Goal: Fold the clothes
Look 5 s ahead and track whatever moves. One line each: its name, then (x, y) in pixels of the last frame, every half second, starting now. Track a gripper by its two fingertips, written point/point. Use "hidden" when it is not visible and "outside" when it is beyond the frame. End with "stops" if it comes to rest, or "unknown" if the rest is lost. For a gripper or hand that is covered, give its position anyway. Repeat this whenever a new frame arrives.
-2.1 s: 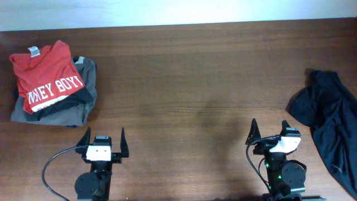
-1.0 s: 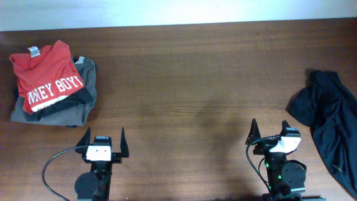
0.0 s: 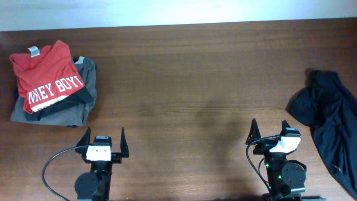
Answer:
black leggings with red waistband: (332, 124) (332, 124) (332, 124) (332, 124) (332, 124) (332, 124) (321, 115) (309, 107) (287, 98) (287, 100) (287, 100)
robot's left gripper: (90, 128)/(121, 128) (91, 128)/(121, 128) (95, 129)/(126, 131) (95, 120)/(126, 121) (99, 119)/(128, 120) (99, 119)/(128, 120) (99, 119)/(128, 120) stops
robot's right gripper: (255, 120)/(283, 121) (251, 121)/(279, 121) (259, 117)/(290, 119) (262, 97)/(294, 100) (281, 96)/(309, 105) (286, 103)/(311, 114) (295, 108)/(295, 108) (257, 50)/(257, 50) (243, 23)/(271, 27) (275, 84)/(304, 87) (261, 121)/(287, 123)

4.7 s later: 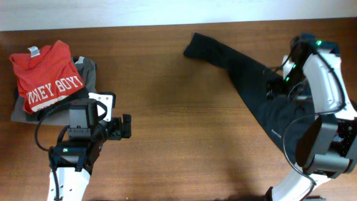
black leggings with red waistband: (287, 100) (287, 100) (288, 100) (243, 106) (213, 109) (207, 109) stops
robot's left gripper: (101, 117)/(129, 117) (101, 117)/(129, 117) (101, 117)/(129, 117) (101, 117)/(129, 117) (103, 119)/(131, 120) (116, 131)/(141, 131) (137, 143)/(156, 141) (164, 149)/(166, 149) (129, 96)/(129, 96) (133, 119)/(148, 116) (156, 143)/(170, 141)
robot's right gripper: (268, 103)/(296, 104) (258, 127)/(284, 128) (266, 124)/(267, 124) (212, 118)/(212, 118) (167, 88)/(183, 82) (218, 81)/(239, 78) (251, 78)/(274, 80) (252, 79)/(275, 81) (254, 81)/(277, 84) stops

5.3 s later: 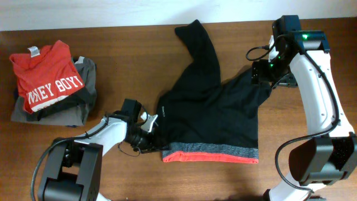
black leggings with red waistband: (210, 110) (205, 108) (167, 89) (157, 89) (157, 89) (157, 89) (157, 89) (156, 89) (157, 89) (162, 90) (180, 92)
robot's left gripper: (162, 150)/(169, 149) (163, 150)/(163, 150) (100, 70)/(111, 67) (111, 117)/(136, 111) (114, 136)/(137, 131) (116, 133)/(131, 130) (121, 132)/(127, 131) (123, 131)/(126, 131) (123, 131)/(126, 131) stops
robot's right gripper: (254, 82)/(279, 84) (254, 82)/(279, 84) (254, 82)/(279, 84) (254, 82)/(279, 84) (246, 90)/(269, 93) (216, 121)/(236, 120) (211, 124)/(231, 122) (200, 128)/(219, 125) (202, 128)/(216, 124) (236, 124)/(236, 124) (281, 87)/(293, 87)

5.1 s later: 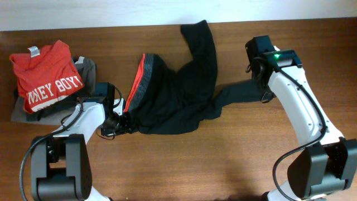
black leggings with red waistband: (184, 92) (184, 92) (184, 92) (186, 92) (191, 90) (195, 89) (195, 89) (196, 94) stops
robot's right gripper: (279, 88)/(292, 89) (256, 78)/(281, 83) (265, 81)/(287, 91) (271, 93)/(271, 93) (314, 84)/(315, 84) (319, 71)/(319, 71) (327, 66)/(331, 67) (333, 69)/(343, 73) (295, 68)/(305, 70) (287, 81)/(296, 85) (286, 83)/(297, 88)

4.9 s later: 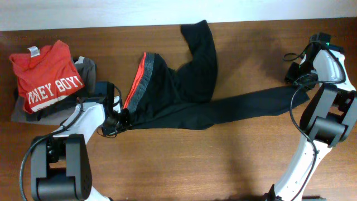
black leggings with red waistband: (196, 94) (196, 94) (196, 93) (195, 90) (194, 86) (195, 88) (193, 83) (193, 86) (193, 88) stops
robot's right gripper: (286, 83)/(297, 88) (285, 86)/(296, 92) (294, 82)/(294, 82) (311, 71)/(312, 71) (307, 40)/(308, 40) (326, 62)/(328, 63) (314, 36)/(315, 36) (347, 82)/(355, 86) (314, 63)/(325, 68) (288, 66)/(298, 71) (280, 68)/(290, 73)

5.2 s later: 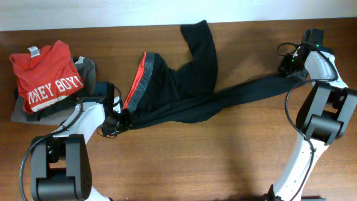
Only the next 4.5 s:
black leggings with red waistband: (194, 89) (193, 88) (193, 87) (194, 89) (200, 98) (200, 103) (200, 108) (200, 113) stops
robot's left gripper: (125, 130)/(129, 128) (125, 130)/(129, 128) (125, 130)/(130, 128) (127, 135)/(130, 134) (134, 138)/(135, 138) (137, 145)/(138, 144) (133, 153)/(134, 152) (132, 154)/(134, 154) (123, 158)/(139, 150) (124, 99)/(135, 94)
robot's right gripper: (280, 70)/(289, 74) (285, 74)/(285, 74) (303, 42)/(303, 43) (324, 65)/(324, 65) (341, 87)/(341, 87) (335, 101)/(335, 101) (333, 119)/(334, 119) (332, 128)/(337, 131) (329, 122)/(335, 125) (278, 77)/(293, 83)

